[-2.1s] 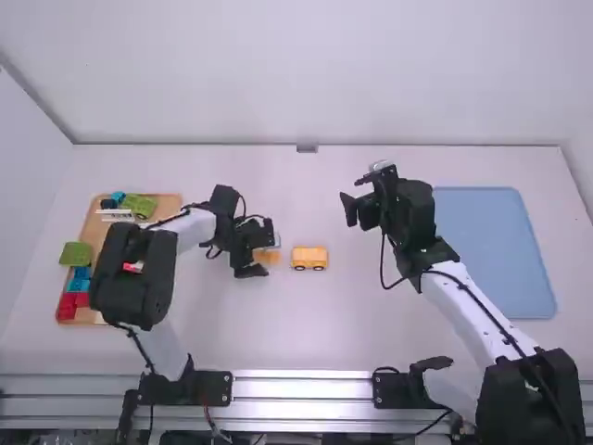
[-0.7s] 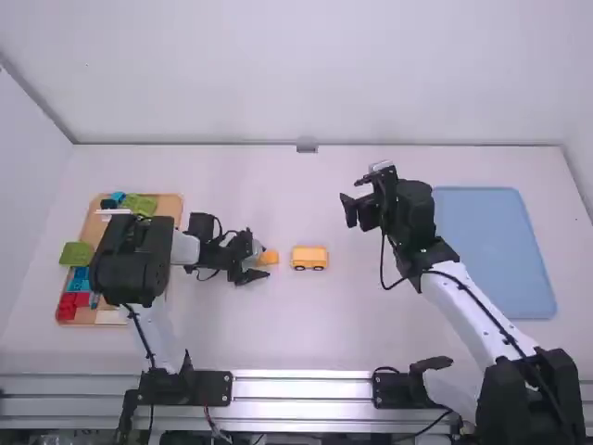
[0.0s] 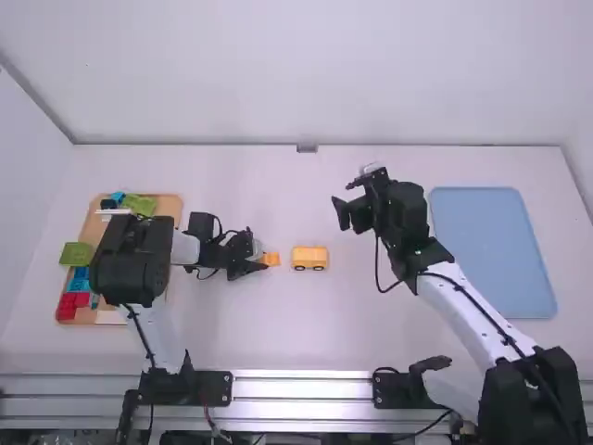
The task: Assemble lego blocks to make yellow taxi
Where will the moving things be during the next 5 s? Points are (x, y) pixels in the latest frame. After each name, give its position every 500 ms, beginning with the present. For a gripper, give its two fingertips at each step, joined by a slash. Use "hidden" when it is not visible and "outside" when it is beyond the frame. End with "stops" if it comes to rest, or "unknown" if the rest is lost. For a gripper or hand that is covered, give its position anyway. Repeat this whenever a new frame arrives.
small yellow lego block: (268, 260) (267, 250) (274, 243) (282, 245) (284, 247) (288, 249) (294, 249) (300, 249) (303, 250) (307, 252) (309, 253)
robot's left gripper: (267, 256)/(268, 266) (266, 248)/(267, 258) (273, 240)/(274, 250) (281, 241)/(282, 252) (282, 243)/(283, 254) (287, 246)/(288, 256) (296, 242)/(296, 252) (301, 245)/(301, 255) (301, 246)/(302, 256) (305, 249)/(305, 259) (307, 250)/(307, 260)
robot's right gripper: (334, 197)/(370, 181) (338, 224)/(367, 200) (322, 268)/(326, 234) (315, 273)/(316, 240) (312, 269)/(314, 239) (311, 266)/(313, 245) stops

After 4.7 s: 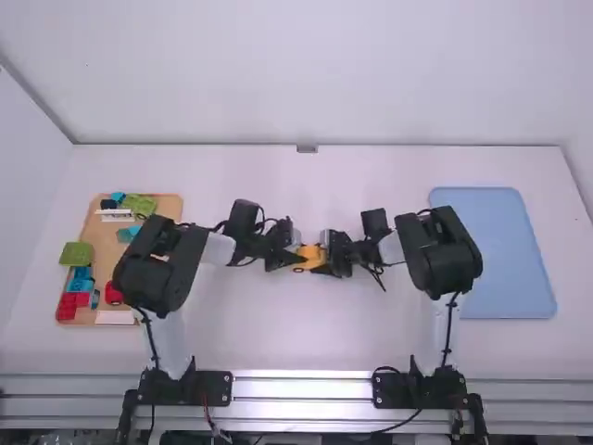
small yellow lego block: (309, 252) (309, 253) (309, 254) (310, 253) (310, 254) (309, 255) (319, 247) (344, 229) (417, 216) (479, 220) (479, 236)
yellow lego car with wheels: (309, 259) (309, 259) (309, 259) (310, 258) (310, 258) (308, 259) (318, 252) (342, 234) (415, 221) (476, 224) (474, 239)
robot's left gripper: (306, 249)/(307, 259) (306, 251)/(307, 261) (308, 252)/(308, 262) (309, 249)/(310, 259) (309, 249)/(310, 259) (310, 246)/(311, 261) (282, 228)/(286, 261) (242, 207)/(260, 233) (237, 199)/(265, 218) (238, 195)/(269, 207) (233, 205)/(266, 214)
robot's right gripper: (311, 267)/(311, 249) (311, 268)/(311, 249) (311, 267)/(312, 249) (312, 266)/(313, 248) (312, 267)/(313, 248) (310, 268)/(311, 249) (310, 268)/(311, 250) (325, 256)/(330, 238) (407, 226)/(423, 212) (475, 235)/(497, 236) (462, 238)/(497, 244)

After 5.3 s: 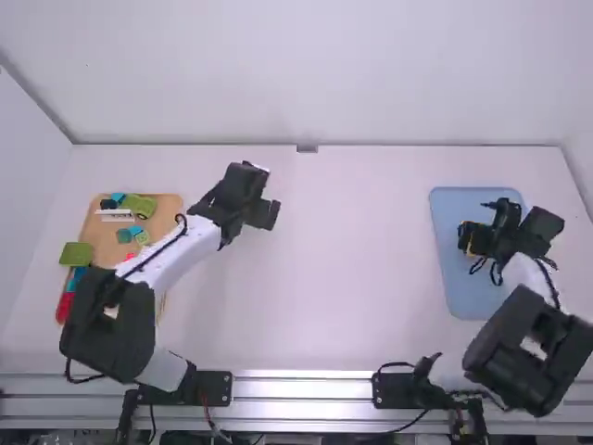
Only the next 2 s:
robot's left gripper: (237, 197)/(272, 209) (216, 173)/(259, 184) (194, 168)/(231, 175) (164, 188)/(188, 189) (179, 230)/(186, 230)
robot's right gripper: (462, 229)/(499, 234) (428, 201)/(474, 191) (412, 204)/(451, 195) (423, 232)/(444, 232) (421, 255)/(428, 255)

